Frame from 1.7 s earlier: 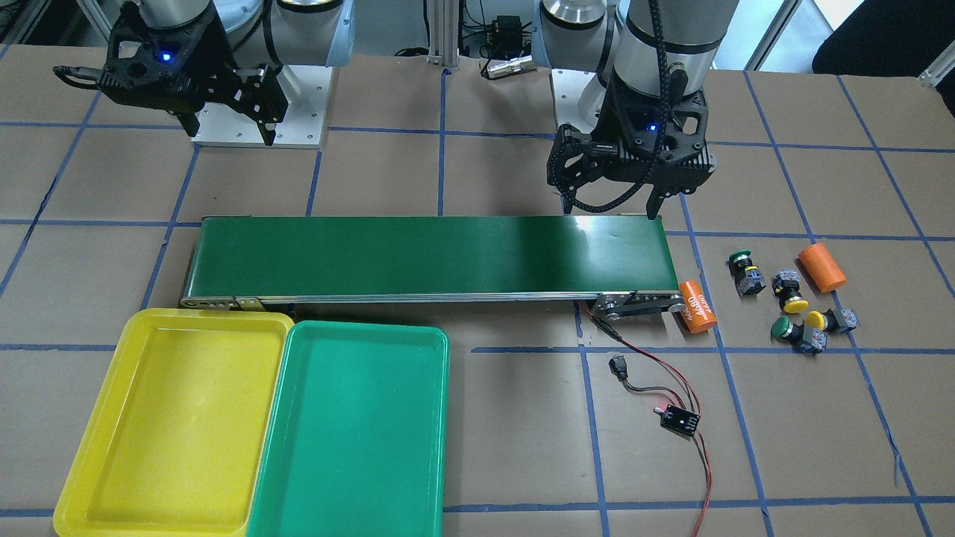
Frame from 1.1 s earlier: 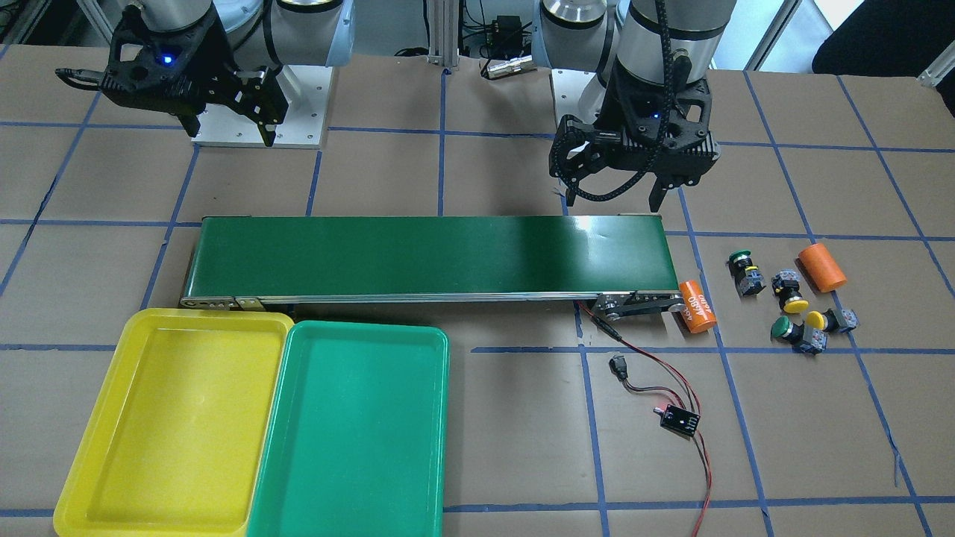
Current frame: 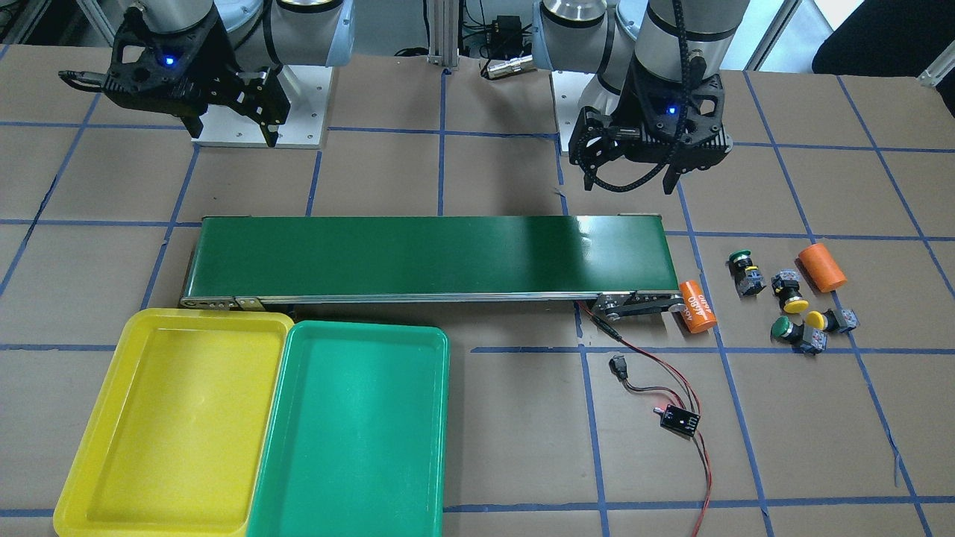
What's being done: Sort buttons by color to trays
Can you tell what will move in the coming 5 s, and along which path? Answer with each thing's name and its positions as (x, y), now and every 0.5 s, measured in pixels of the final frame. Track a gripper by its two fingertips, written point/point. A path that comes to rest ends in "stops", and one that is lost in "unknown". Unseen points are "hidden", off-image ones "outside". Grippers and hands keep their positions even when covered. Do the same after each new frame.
orange cylinder with white print: (695, 306) (695, 306) (695, 306) (695, 306) (695, 306) (695, 306) (695, 305) (694, 305) (694, 302) (691, 288) (688, 274)
robot's left gripper: (663, 190)/(591, 186) (708, 204)/(647, 205) (735, 243)/(685, 253) (742, 281)/(699, 295) (745, 302)/(704, 318) (734, 312)/(695, 327) (727, 317)/(689, 331) (719, 318)/(684, 331) (710, 320)/(683, 330) (708, 322)/(687, 329) (727, 311)/(703, 316)

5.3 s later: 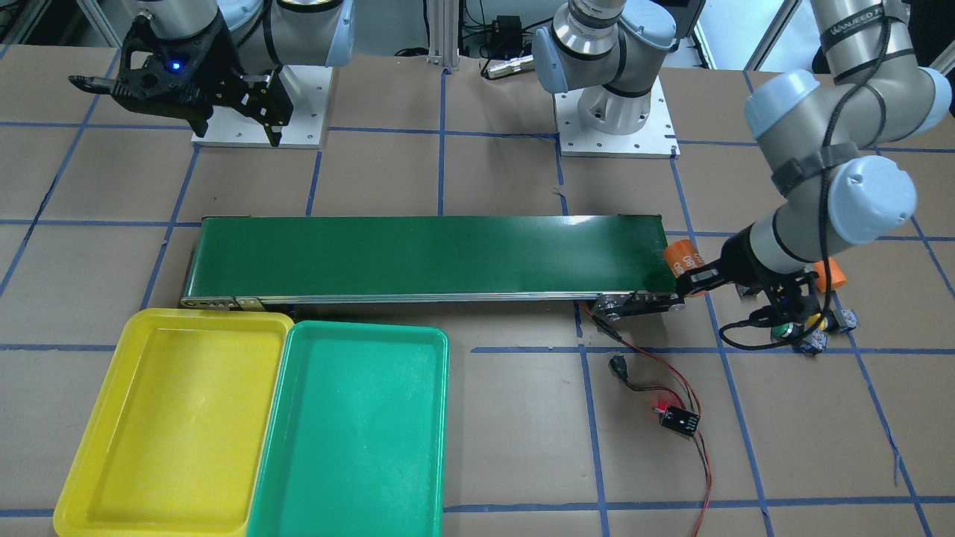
orange cylinder with white print: (686, 264) (622, 256) (557, 247) (502, 241) (489, 244) (476, 247) (464, 247) (453, 247) (442, 246) (430, 246) (418, 246)
green push button: hidden hidden hidden (745, 272) (745, 272) (745, 272) (745, 272) (745, 272) (745, 272) (718, 268) (671, 263)
robot's left gripper: (705, 287)/(680, 294) (605, 253)/(585, 270) (533, 239)/(519, 261) (544, 237)/(518, 265) (625, 253)/(588, 280) (728, 257)/(686, 273) (757, 263)/(713, 267) (764, 280)/(722, 278) (757, 281)/(730, 279) (746, 271)/(730, 272) (711, 268)/(696, 274)

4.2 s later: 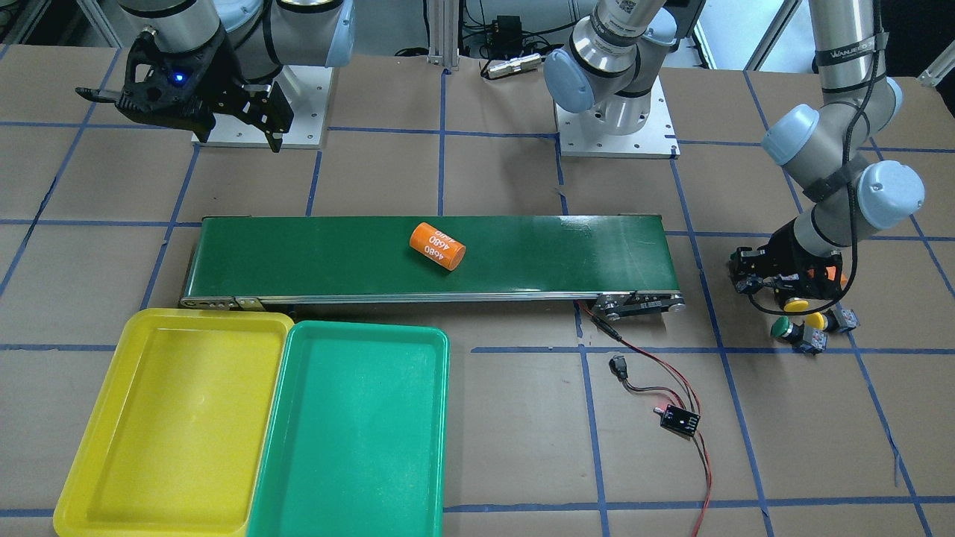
orange cylinder with white print: (437, 246) (425, 246) (413, 246) (401, 246) (390, 246) (379, 246) (367, 246) (355, 246) (344, 246) (332, 245) (320, 245)
green push button: (745, 272) (698, 266) (651, 261) (604, 256) (594, 243) (582, 241) (569, 242) (557, 243) (545, 243) (533, 243) (522, 243)
robot's left gripper: (751, 278)/(734, 277) (736, 268)/(721, 271) (680, 267)/(666, 276) (609, 256)/(600, 270) (598, 232)/(590, 247) (622, 226)/(599, 259) (718, 243)/(676, 264) (811, 299)/(758, 308) (827, 339)/(781, 356) (817, 332)/(782, 358) (799, 324)/(772, 346)

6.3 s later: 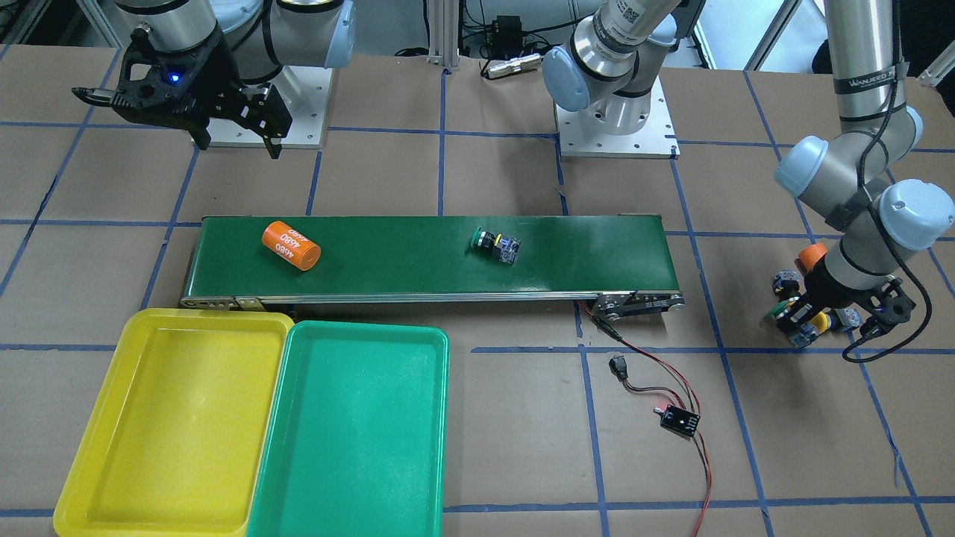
orange cylinder with white print: (291, 245) (280, 245) (269, 245) (258, 245) (246, 245) (236, 242) (226, 239) (216, 238) (203, 239) (177, 243) (141, 247)
green push button: (495, 243) (485, 244) (474, 244) (464, 245) (453, 245) (441, 245) (430, 245) (418, 245) (407, 245) (398, 246) (389, 247)
green push button: (795, 324) (725, 297) (655, 270) (585, 243) (552, 245) (537, 247) (526, 247) (515, 248) (504, 248) (493, 248) (482, 248)
robot's left gripper: (791, 320)/(781, 330) (772, 304)/(762, 316) (688, 262)/(682, 277) (581, 238)/(579, 255) (581, 231)/(574, 261) (679, 234)/(654, 272) (763, 237)/(719, 255) (800, 259)/(756, 260) (805, 280)/(761, 278) (799, 285)/(761, 283) (788, 284)/(768, 283)
robot's right gripper: (275, 154)/(210, 146) (274, 155)/(209, 146) (275, 155)/(210, 147) (275, 152)/(212, 141) (274, 158)/(223, 132) (281, 170)/(243, 133) (314, 180)/(289, 138) (349, 219)/(329, 177) (362, 232)/(346, 187) (375, 241)/(364, 195) (380, 266)/(371, 222)

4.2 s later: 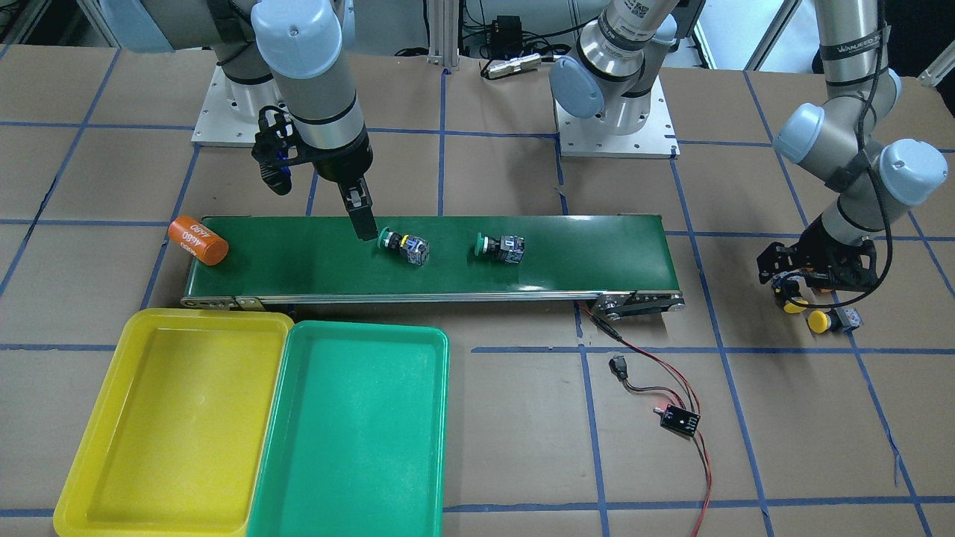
orange cylinder with white print: (197, 240) (161, 245) (127, 249) (125, 238) (124, 228) (124, 230) stops
green push button: (403, 245) (394, 246) (385, 248) (373, 249) (362, 251) (353, 253) (344, 256) (334, 258) (335, 298) (336, 339) (340, 355)
green push button: (500, 248) (488, 248) (477, 248) (466, 248) (454, 248) (443, 248) (432, 248) (421, 248) (409, 248) (397, 248) (386, 248)
yellow push button: (789, 292) (788, 292) (785, 290) (742, 276) (700, 263) (659, 262) (617, 262) (576, 261) (564, 261) (554, 261) (543, 261)
robot's left gripper: (803, 284)/(760, 281) (792, 286)/(766, 284) (788, 284)/(769, 286) (762, 280)/(746, 287) (689, 251)/(678, 265) (603, 243)/(597, 261) (596, 242)/(586, 268) (696, 248)/(670, 281) (782, 257)/(747, 274) (829, 257)/(788, 261) (835, 265)/(795, 270)
robot's right gripper: (370, 235)/(357, 190) (376, 247)/(366, 201) (380, 272)/(372, 229) (374, 267)/(367, 222) (354, 256)/(349, 209) (336, 264)/(334, 217) (342, 263)/(340, 231) (338, 266)/(336, 249) (326, 298)/(324, 279) (337, 354)/(335, 335) (344, 360)/(341, 340)

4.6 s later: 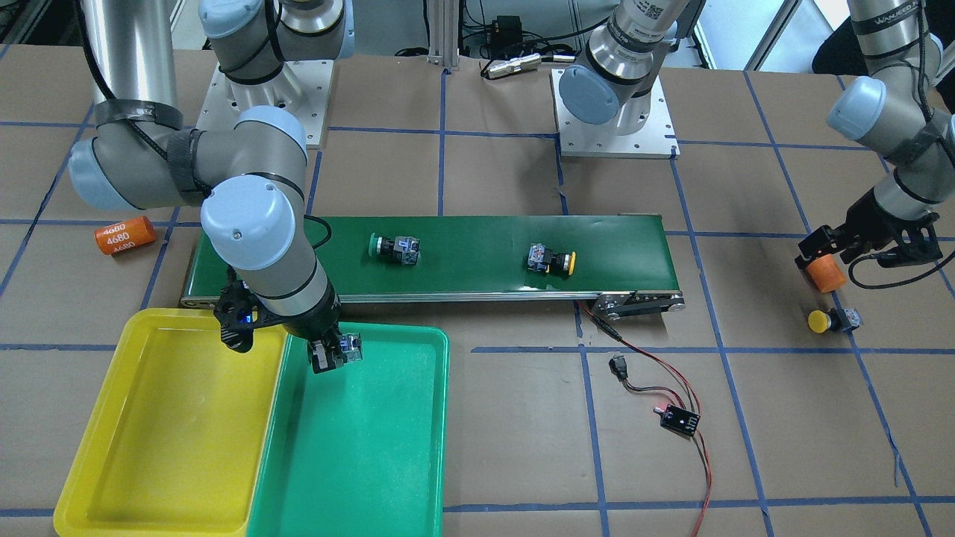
green push button: (336, 351) (341, 356) (346, 362) stops
green push button: (394, 248) (383, 248) (372, 249) (360, 249) (348, 249) (336, 249) (326, 250) (316, 254) (311, 265) (334, 328) (358, 391)
yellow push button: (551, 261) (539, 261) (528, 261) (517, 261) (507, 261) (495, 261) (484, 261) (474, 261) (464, 261) (452, 261) (440, 261)
plain orange cylinder: (821, 267) (818, 269) (815, 271) (807, 273) (775, 274) (708, 272) (624, 254) (595, 247) (579, 243) (567, 244) (555, 244)
robot's left gripper: (837, 261)/(796, 266) (831, 267)/(793, 271) (820, 270)/(799, 272) (810, 272)/(790, 277) (776, 272)/(758, 282) (707, 268)/(692, 283) (620, 249)/(609, 269) (594, 237)/(584, 262) (671, 254)/(651, 289) (773, 270)/(760, 306) (840, 284)/(840, 321)
robot's right gripper: (340, 358)/(338, 339) (344, 363)/(340, 332) (346, 320)/(337, 269) (348, 258)/(339, 211) (349, 260)/(340, 213) (343, 262)/(335, 215) (336, 266)/(328, 220) (329, 254)/(325, 238) (323, 266)/(317, 249) (327, 332)/(319, 315) (360, 394)/(352, 378)

